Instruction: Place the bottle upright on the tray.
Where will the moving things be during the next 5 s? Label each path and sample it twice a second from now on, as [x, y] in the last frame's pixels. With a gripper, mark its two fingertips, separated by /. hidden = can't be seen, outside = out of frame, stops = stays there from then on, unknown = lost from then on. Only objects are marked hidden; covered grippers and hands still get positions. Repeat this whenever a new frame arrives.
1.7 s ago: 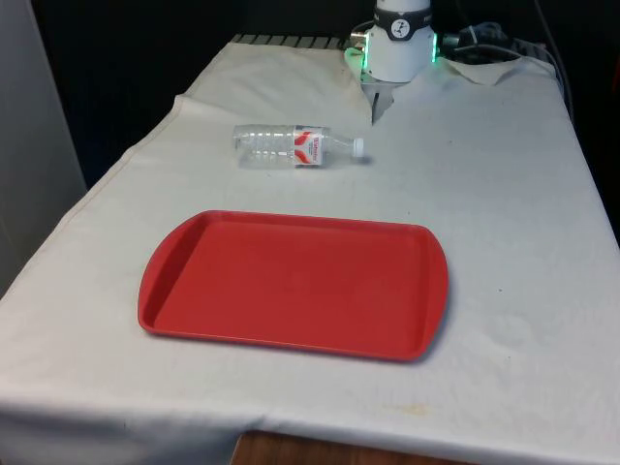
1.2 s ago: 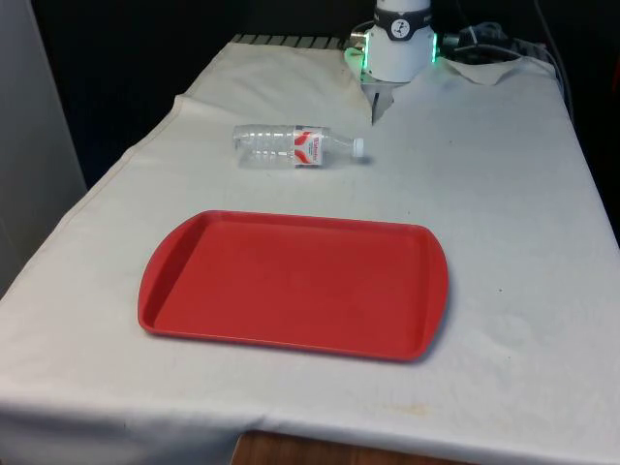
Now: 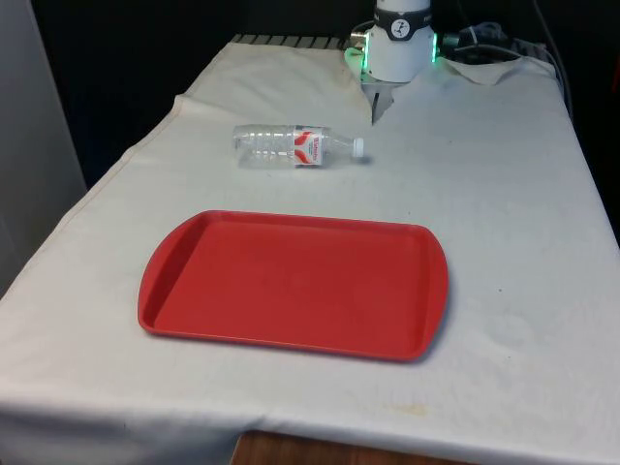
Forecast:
black two-finger gripper: outside outside outside outside outside [281, 34]/[343, 39] [279, 53]/[340, 58] [277, 65]/[336, 69] [274, 72]/[332, 76] [273, 79]/[331, 82] [272, 82]/[330, 84]

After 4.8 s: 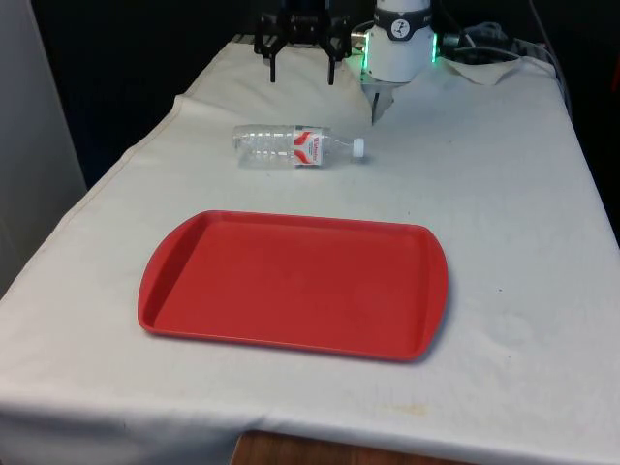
black two-finger gripper: [272, 82]/[330, 84] [273, 83]/[330, 84] [273, 83]/[330, 83] [273, 83]/[330, 82] [274, 84]/[329, 81] [277, 85]/[331, 81] [279, 86]/[332, 81] [281, 87]/[333, 80] [284, 89]/[333, 80] stops

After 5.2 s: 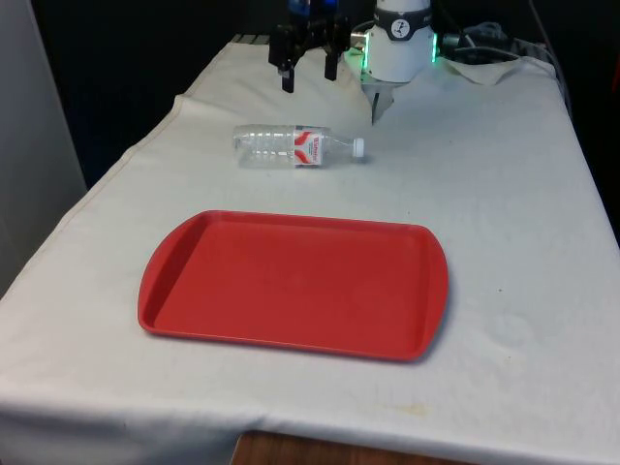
black two-finger gripper: [288, 92]/[330, 79] [290, 94]/[330, 79] [293, 95]/[329, 79] [295, 96]/[328, 79] [298, 97]/[326, 79] [300, 99]/[325, 80] [301, 103]/[322, 83] [303, 105]/[320, 85] [305, 106]/[318, 85] [307, 107]/[317, 86] [304, 107]/[311, 86]

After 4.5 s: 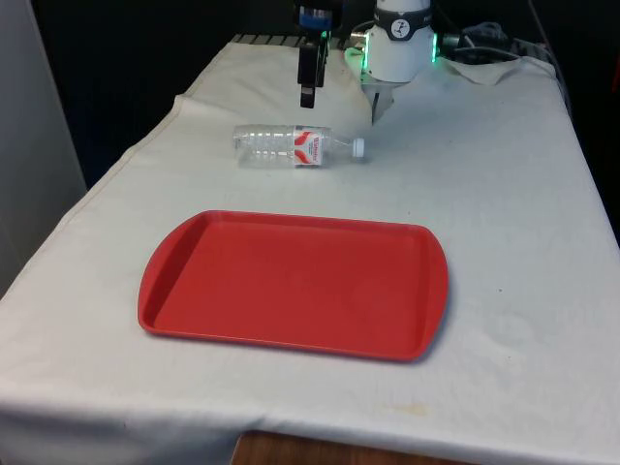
black two-finger gripper: [307, 107]/[317, 86] [304, 107]/[311, 86] [304, 107]/[308, 86] [304, 106]/[308, 86] [303, 106]/[307, 86] [301, 106]/[306, 86] [299, 106]/[303, 87] [304, 107]/[308, 87] [299, 106]/[303, 86] [291, 105]/[296, 85] [283, 103]/[288, 84]

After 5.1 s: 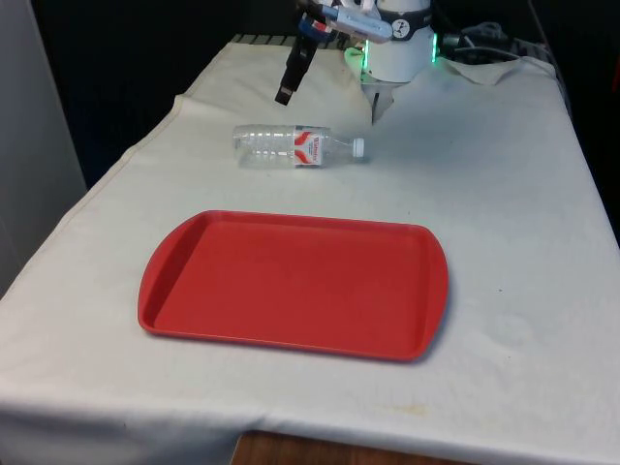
black two-finger gripper: [281, 103]/[287, 83] [273, 98]/[279, 78] [265, 91]/[272, 73] [261, 85]/[267, 67] [258, 80]/[264, 63] [257, 78]/[264, 61] [262, 78]/[269, 61] [270, 79]/[276, 62] [279, 82]/[285, 65] [287, 88]/[292, 70] [294, 92]/[297, 74]

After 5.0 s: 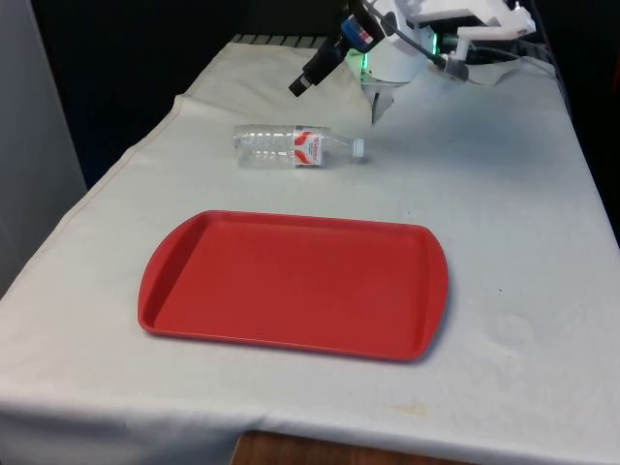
black two-finger gripper: [294, 92]/[297, 74] [296, 96]/[299, 77] [298, 100]/[300, 80] [300, 102]/[301, 82] [302, 105]/[301, 85] [303, 109]/[301, 88] [302, 120]/[301, 98] [297, 127]/[297, 105] [288, 132]/[291, 110] [288, 138]/[292, 116] [289, 147]/[293, 124]

